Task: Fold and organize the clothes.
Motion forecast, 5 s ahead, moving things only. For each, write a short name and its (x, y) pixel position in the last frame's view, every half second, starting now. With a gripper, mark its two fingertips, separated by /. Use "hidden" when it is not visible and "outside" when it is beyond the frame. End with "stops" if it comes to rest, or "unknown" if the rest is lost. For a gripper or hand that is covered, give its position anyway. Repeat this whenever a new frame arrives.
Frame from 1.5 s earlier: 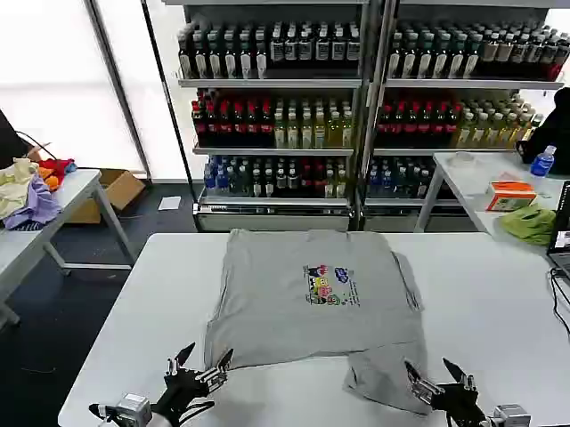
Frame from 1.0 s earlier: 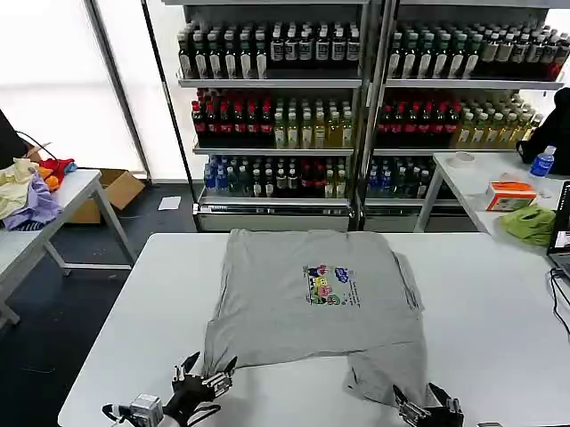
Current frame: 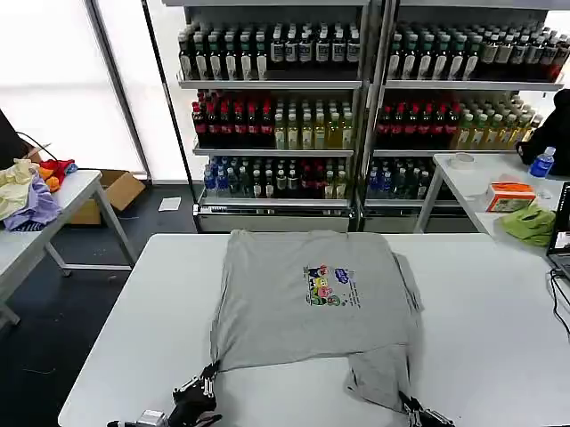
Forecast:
gray printed shirt: (319, 307) (317, 306) (315, 304) (314, 296) (314, 283) (313, 283) (313, 283) (313, 283) (313, 283) (312, 288) (312, 307)
robot's left gripper: (220, 366)/(220, 366) (211, 369)/(211, 369) (212, 355)/(212, 355) (222, 309)/(222, 309) (212, 282)/(239, 282) (196, 288)/(222, 287) (197, 307)/(224, 307) (218, 309)/(224, 308) (226, 314)/(227, 314) (223, 314)/(224, 314) (213, 336)/(213, 336)
robot's right gripper: (399, 402)/(399, 402) (395, 407)/(395, 407) (397, 356)/(397, 356) (405, 295)/(405, 295) (377, 275)/(403, 276) (381, 282)/(409, 282) (392, 309)/(422, 310) (399, 321)/(399, 321) (398, 320)/(398, 320) (398, 325)/(398, 325) (401, 361)/(401, 361)

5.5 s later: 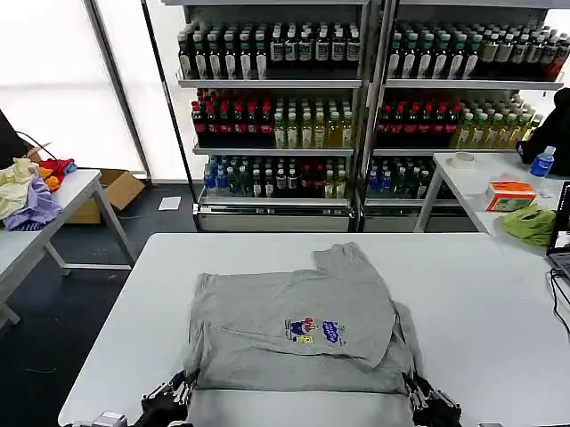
gray printed shirt: (305, 329) (305, 329) (305, 329) (305, 329) (305, 330) (304, 330) (303, 329) (301, 326) (298, 330) (300, 351) (303, 352)
robot's left gripper: (180, 369)/(212, 372) (159, 345)/(193, 349) (183, 295)/(209, 302) (191, 272)/(215, 278) (201, 277)/(214, 281) (215, 286)/(215, 286) (216, 283)/(217, 283) (205, 270)/(205, 270) (194, 278)/(194, 278) (188, 321)/(188, 321) (175, 341)/(202, 354)
robot's right gripper: (394, 365)/(428, 364) (398, 305)/(429, 300) (367, 261)/(391, 255) (344, 247)/(366, 243) (348, 250)/(348, 250) (348, 252)/(348, 252) (351, 245)/(351, 245) (367, 241)/(367, 241) (386, 260)/(386, 260) (389, 305)/(389, 305) (382, 321)/(412, 323)

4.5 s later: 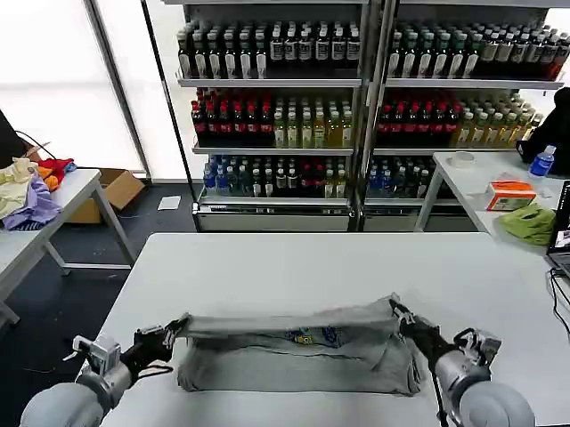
gray printed shirt: (300, 351) (303, 352) (305, 353) (307, 353) (307, 353) (310, 353) (283, 349) (204, 336) (219, 338) (230, 341) (232, 342)
robot's left gripper: (188, 321)/(188, 321) (175, 341)/(202, 354) (151, 326)/(183, 334) (172, 340)/(205, 342) (194, 351)/(196, 351) (206, 358)/(206, 358) (187, 335)/(188, 335) (96, 300)/(96, 300) (165, 299)/(166, 299) (241, 319)/(270, 319) (257, 327)/(286, 329)
robot's right gripper: (389, 305)/(389, 305) (382, 321)/(412, 323) (396, 301)/(429, 298) (398, 306)/(431, 301) (398, 303)/(432, 298) (401, 298)/(435, 293) (403, 292)/(439, 287) (407, 292)/(443, 288) (403, 301)/(438, 297) (401, 309)/(436, 306) (398, 311)/(433, 308)

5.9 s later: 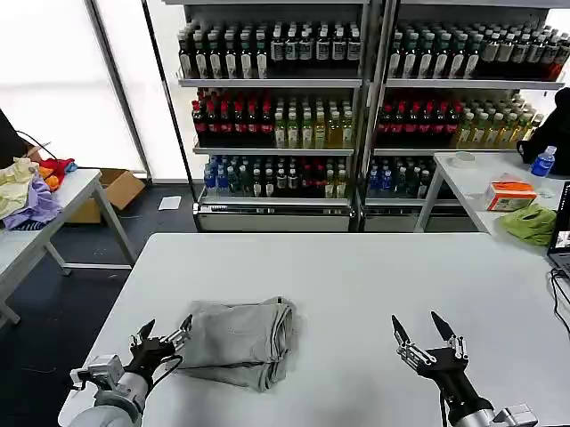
gray printed shirt: (233, 342) (234, 342) (236, 342) (204, 335) (149, 324) (101, 311) (142, 313) (217, 318) (247, 321) (250, 322) (252, 324)
robot's left gripper: (161, 319)/(192, 314) (170, 330)/(200, 326) (198, 331)/(198, 331) (195, 327)/(195, 326) (129, 308)/(129, 308) (71, 274)/(71, 274) (165, 286)/(166, 286) (249, 302)/(275, 295) (250, 270)/(274, 263) (184, 266)/(209, 256) (164, 270)/(188, 258)
robot's right gripper: (392, 314)/(426, 311) (393, 314)/(427, 311) (394, 313)/(428, 310) (395, 311)/(429, 309) (396, 310)/(430, 307) (393, 310)/(427, 308) (395, 314)/(428, 314) (388, 318)/(420, 319) (336, 312)/(364, 313) (288, 313)/(288, 313) (283, 315)/(283, 315)

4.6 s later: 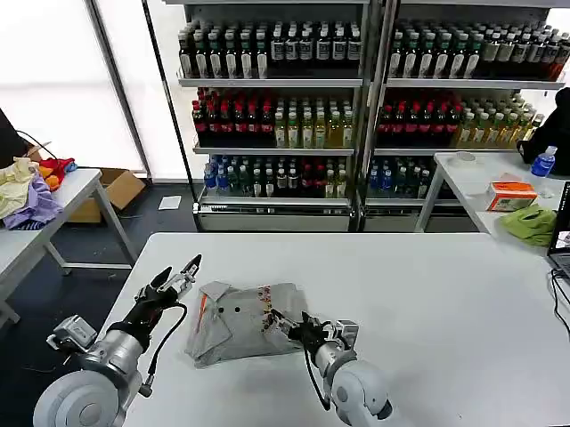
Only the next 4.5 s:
gray printed shirt: (249, 322) (252, 324) (305, 330) (330, 332) stops
robot's left gripper: (176, 267)/(201, 257) (164, 272)/(188, 260) (162, 275)/(186, 262) (175, 278)/(200, 267) (172, 280)/(198, 270) (163, 287)/(190, 277) (166, 289)/(193, 279) (168, 286)/(196, 279) (166, 294)/(197, 290) (165, 295)/(198, 295)
robot's right gripper: (282, 314)/(282, 314) (285, 316)/(285, 316) (326, 319)/(343, 317) (381, 323)/(410, 319) (353, 296)/(384, 291) (331, 315)/(360, 310) (340, 311)/(370, 309) (395, 284)/(429, 283) (440, 290)/(475, 291) (454, 297)/(490, 298)

